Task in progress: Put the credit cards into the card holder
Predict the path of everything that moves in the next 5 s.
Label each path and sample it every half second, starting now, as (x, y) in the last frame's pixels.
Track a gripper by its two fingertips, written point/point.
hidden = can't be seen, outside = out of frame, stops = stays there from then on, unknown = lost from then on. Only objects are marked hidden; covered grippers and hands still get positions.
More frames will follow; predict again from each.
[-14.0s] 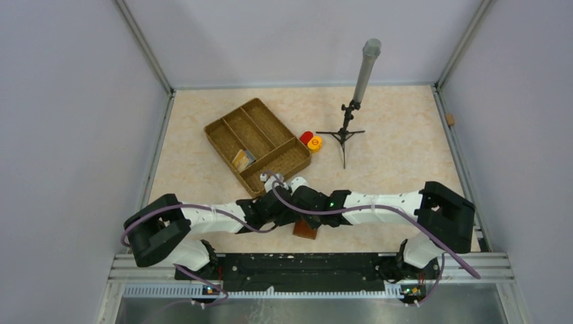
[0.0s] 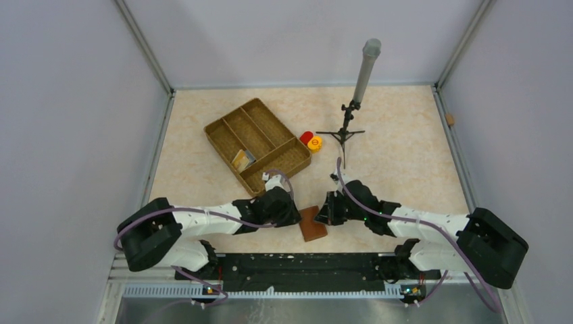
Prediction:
robot's left gripper: (293, 219)/(301, 218) (298, 218)/(305, 217) (300, 217)/(305, 216) (299, 218)/(305, 217) (293, 220)/(305, 219) (300, 220)/(309, 218) stops

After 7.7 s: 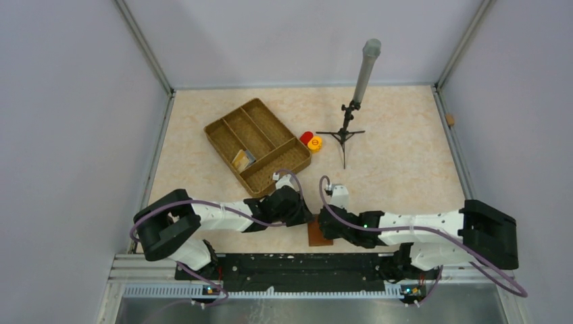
robot's left gripper: (306, 220)/(313, 218) (304, 220)/(312, 218) (295, 220)/(304, 218) (286, 212)/(296, 211) (279, 207)/(289, 205) (273, 201)/(283, 199) (272, 202)/(282, 200) (271, 203)/(282, 200) (275, 205)/(286, 202) (280, 207)/(291, 205) (295, 221)/(306, 221)
robot's right gripper: (321, 227)/(321, 227) (321, 227)/(321, 227) (322, 227)/(322, 227) (322, 222)/(322, 222) (315, 215)/(315, 215) (312, 213)/(312, 213) (317, 217)/(317, 217) (321, 217)/(323, 217) (334, 230)/(339, 229) stops

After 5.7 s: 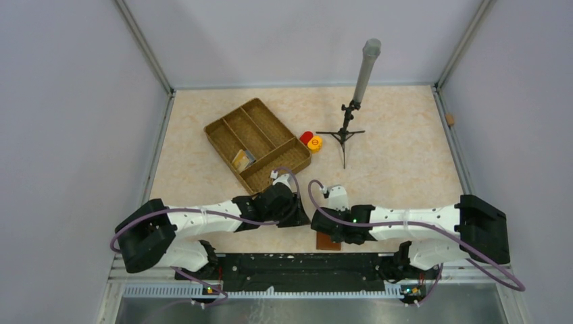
robot's left gripper: (299, 222)/(309, 221) (304, 228)/(314, 228) (310, 231)/(319, 230) (315, 232)/(321, 231) (316, 233)/(322, 232) (316, 233)/(322, 232) (316, 233)/(322, 232) (316, 232)/(322, 232) (315, 232)/(321, 231) (314, 228)/(320, 228) (308, 226)/(314, 225)
robot's right gripper: (335, 231)/(336, 231) (333, 229)/(333, 229) (331, 230)/(331, 230) (329, 230)/(329, 230) (330, 231)/(330, 231) (332, 233)/(332, 233) (332, 235)/(332, 235) (329, 241)/(329, 241) (333, 243)/(333, 243) (326, 237)/(326, 237) (321, 229)/(321, 229)

